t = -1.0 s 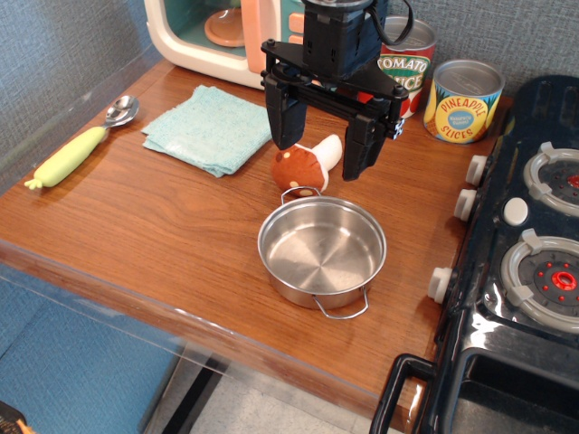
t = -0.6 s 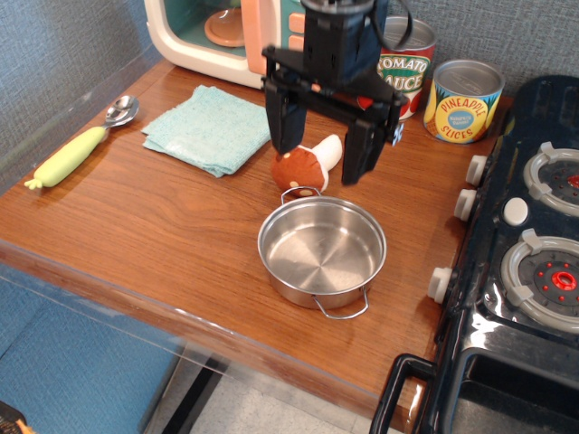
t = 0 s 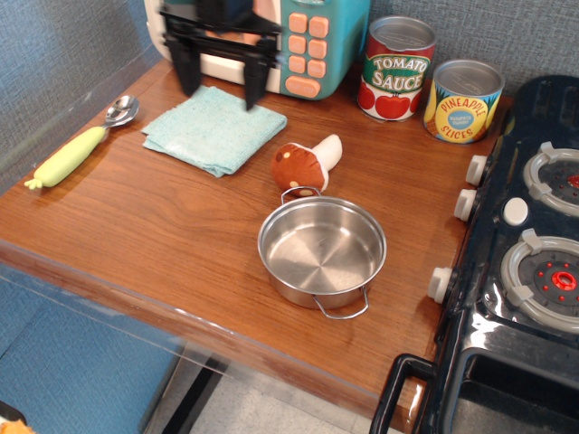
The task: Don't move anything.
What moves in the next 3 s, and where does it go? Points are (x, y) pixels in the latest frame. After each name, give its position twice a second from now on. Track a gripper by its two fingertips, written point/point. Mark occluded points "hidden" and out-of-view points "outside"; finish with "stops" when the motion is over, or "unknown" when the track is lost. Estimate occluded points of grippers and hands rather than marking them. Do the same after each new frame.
light blue folded cloth: (214, 130) (214, 130) (214, 130) (213, 137) (211, 149) stops
black robot gripper: (189, 95)/(251, 108) (157, 104)/(215, 112) (152, 142)/(211, 146) (140, 163)/(201, 164) (121, 181)/(187, 180) (93, 189)/(164, 191) (77, 188)/(149, 192)

